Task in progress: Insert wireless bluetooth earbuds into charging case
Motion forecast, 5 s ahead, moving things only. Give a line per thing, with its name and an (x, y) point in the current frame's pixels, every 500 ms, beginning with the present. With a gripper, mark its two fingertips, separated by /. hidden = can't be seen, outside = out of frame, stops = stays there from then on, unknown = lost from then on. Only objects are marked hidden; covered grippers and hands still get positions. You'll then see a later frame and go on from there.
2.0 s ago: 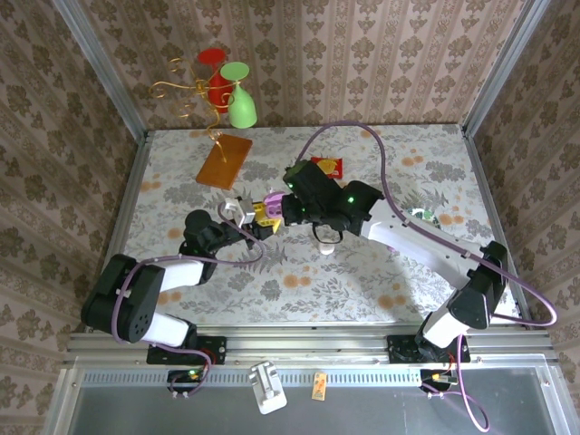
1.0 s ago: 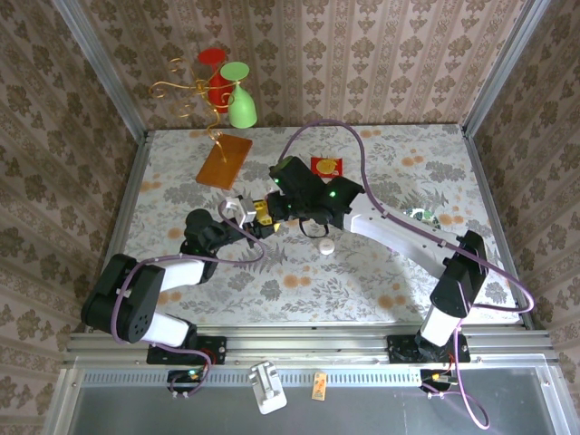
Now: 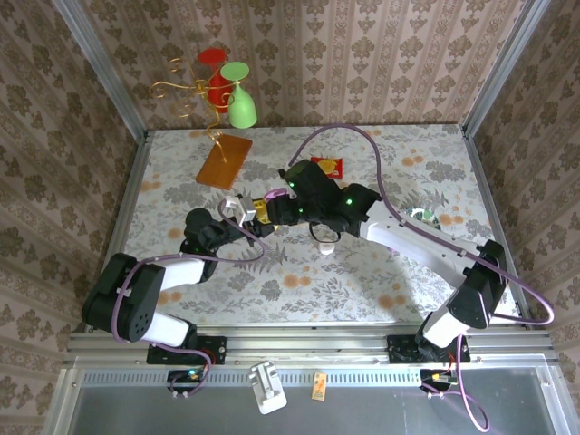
purple earbud: (392, 251) hidden hidden hidden hidden hidden hidden hidden hidden (343, 270) (342, 270)
right gripper: (272, 205)/(272, 210) (339, 216)/(339, 221) (356, 227)/(358, 232) (372, 238)/(377, 242) (379, 243)/(385, 247) (361, 252)/(367, 255) (344, 263)/(350, 266) (336, 264)/(342, 268) (325, 265)/(331, 269) (335, 264)/(340, 269) (340, 264)/(345, 269)

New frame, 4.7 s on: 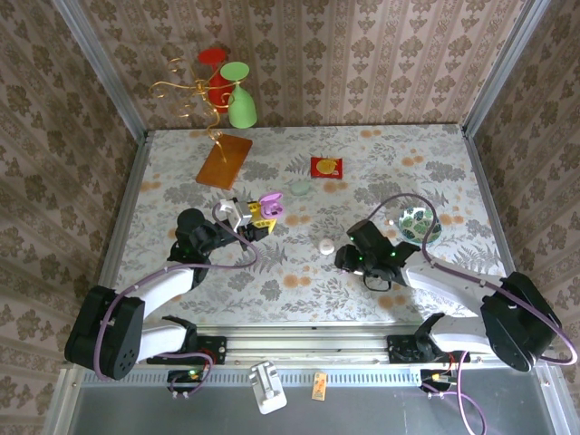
purple earbud: (343, 270) (342, 269) hidden (332, 267) (332, 269) (332, 270) (330, 271) hidden hidden hidden hidden
right gripper: (341, 264)/(346, 269) (339, 264)/(344, 269) (336, 264)/(342, 269) (329, 261)/(335, 266) (330, 264)/(335, 267) (330, 265)/(335, 268) (329, 266)/(333, 269) (327, 254)/(330, 258) (324, 242)/(327, 247) (316, 232)/(318, 237) (304, 224)/(306, 228)

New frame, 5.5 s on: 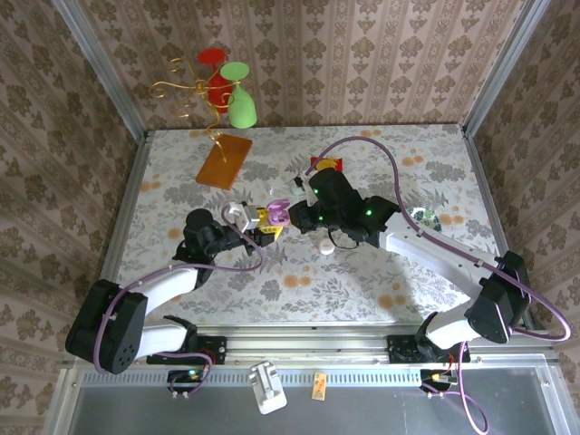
purple earbud charging case: (278, 212) (279, 214) (279, 214) (279, 214) (279, 214) (279, 213) (279, 211) (279, 212) (279, 213) (278, 213) (276, 198)
left gripper: (274, 210)/(283, 226) (274, 212)/(283, 227) (274, 212)/(283, 227) (274, 212)/(284, 227) (274, 212)/(284, 227) (274, 211)/(284, 226) (274, 209)/(284, 225) (274, 209)/(284, 225) (274, 209)/(283, 224) (273, 207)/(282, 222) (270, 193)/(282, 208)
right gripper: (292, 215)/(294, 219) (290, 214)/(292, 218) (287, 215)/(289, 219) (284, 216)/(286, 220) (282, 217)/(284, 221) (279, 217)/(281, 222) (279, 217)/(281, 221) (281, 203)/(282, 208) (283, 195)/(284, 200) (283, 205)/(284, 209) (282, 188)/(287, 199)

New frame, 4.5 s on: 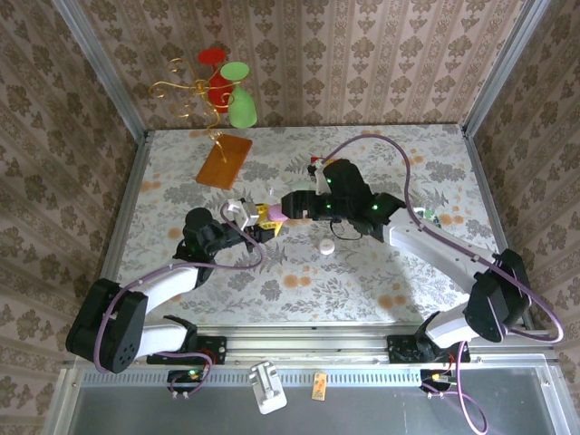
purple earbud charging case: (278, 213) (276, 198) (276, 198) (302, 192) (317, 194) (329, 199) (329, 199) hidden hidden hidden hidden
left gripper: (273, 207)/(282, 222) (270, 193)/(282, 208) (270, 190)/(285, 205) (264, 192)/(285, 220) (262, 197)/(286, 228) (261, 203)/(286, 235) (255, 203)/(284, 233) (254, 202)/(283, 233) (259, 204)/(287, 233) (272, 206)/(297, 232) (285, 208)/(307, 231)
right gripper: (283, 205)/(284, 209) (282, 188)/(287, 199) (274, 188)/(285, 204) (302, 184)/(309, 196) (315, 186)/(323, 197) (324, 190)/(333, 200) (325, 211)/(335, 214) (316, 246)/(333, 239) (316, 241)/(333, 237) (313, 224)/(326, 226) (311, 207)/(319, 214)

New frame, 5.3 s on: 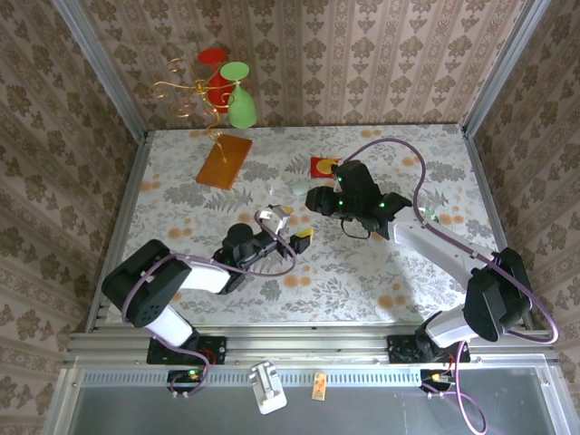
white round charging case: hidden hidden hidden (307, 198) (307, 195) (309, 203) (308, 211) (307, 215) (304, 219) (301, 221) (298, 223)
left gripper: (293, 209)/(313, 230) (295, 204)/(312, 221) (298, 198)/(311, 211) (300, 193)/(310, 201) (300, 190)/(311, 198) (301, 194)/(310, 206) (303, 202)/(313, 216) (303, 207)/(314, 222) (302, 213)/(314, 227) (298, 215)/(310, 229) (295, 217)/(305, 231)
right gripper: (309, 197)/(314, 208) (313, 195)/(317, 205) (316, 194)/(319, 203) (320, 192)/(322, 200) (306, 188)/(313, 196) (310, 195)/(313, 202) (311, 204)/(310, 209) (311, 206)/(308, 213) (314, 201)/(305, 214) (328, 191)/(314, 204) (341, 187)/(326, 201)

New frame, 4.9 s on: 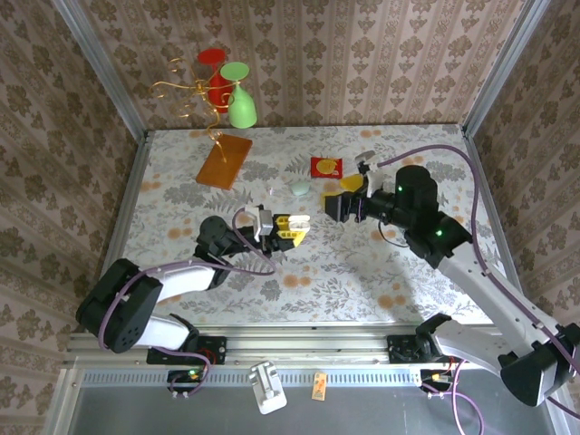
white earbud: hidden hidden hidden hidden (390, 222) hidden hidden (387, 221) (382, 222) (378, 229) hidden
right gripper: (340, 182)/(322, 197) (344, 204)/(343, 217) (356, 228)/(368, 234) (361, 223)/(378, 229) (366, 217)/(388, 223) (368, 218)/(392, 225) (367, 224)/(392, 230) (380, 215)/(394, 220) (379, 220)/(388, 223) (375, 227)/(382, 229) (356, 222)/(362, 225)

